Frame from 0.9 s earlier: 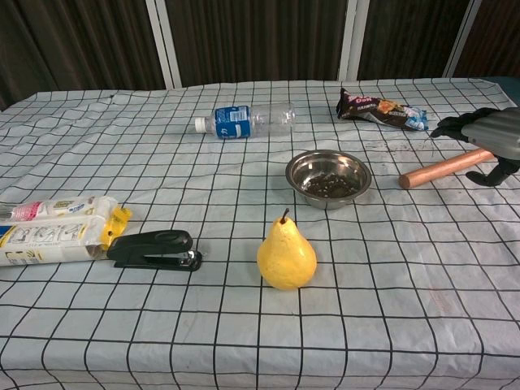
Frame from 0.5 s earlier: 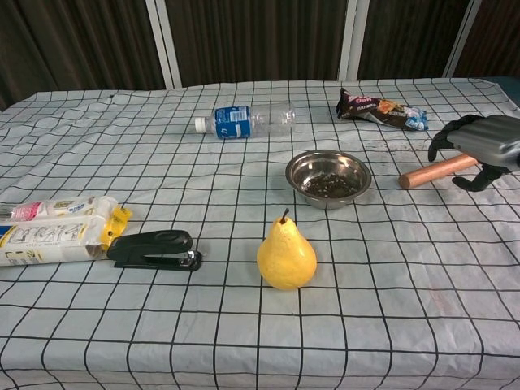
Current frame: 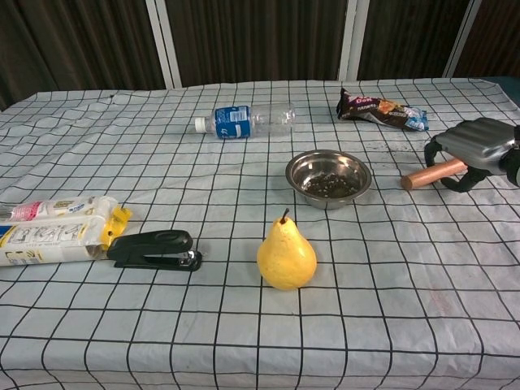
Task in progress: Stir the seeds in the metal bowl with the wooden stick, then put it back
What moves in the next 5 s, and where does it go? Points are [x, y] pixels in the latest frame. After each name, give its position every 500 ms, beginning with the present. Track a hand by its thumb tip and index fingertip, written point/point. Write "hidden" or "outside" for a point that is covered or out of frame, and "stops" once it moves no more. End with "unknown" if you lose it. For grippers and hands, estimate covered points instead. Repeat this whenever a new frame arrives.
wooden stick: [460, 164] [461, 152] [445, 118] [467, 109] [475, 113] [482, 123] [481, 119] [483, 123] [492, 122] [439, 81] [352, 93]
robot hand: [441, 180]/[430, 166] [435, 157]/[428, 138] [435, 109]/[442, 78] [470, 88]/[483, 71] [479, 99]/[476, 84] [492, 85]/[478, 79] [502, 61]/[465, 79] [492, 60]/[466, 84] [482, 66]/[479, 84] [434, 31]/[447, 61] [336, 50]/[355, 81]

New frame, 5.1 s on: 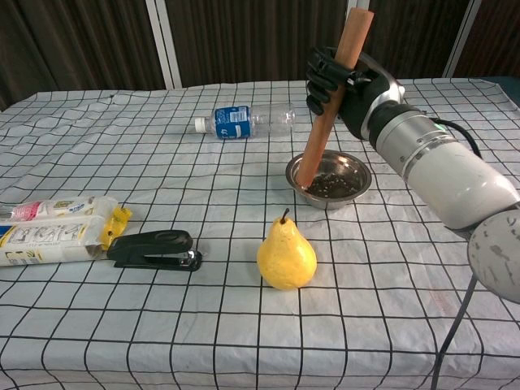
wooden stick: [333, 98] [323, 111] [329, 111] [337, 105] [340, 114] [345, 95] [409, 53] [475, 106] [495, 151] [485, 171] [454, 158]
robot hand: [314, 56]/[334, 88] [298, 78]/[322, 102] [306, 79]/[329, 102] [314, 72]/[336, 98] [316, 80]/[339, 107] [325, 58]/[344, 89] [372, 53]/[394, 49] [437, 113]/[455, 106] [455, 159]/[474, 154] [449, 182]/[447, 147] [450, 192]/[430, 133]

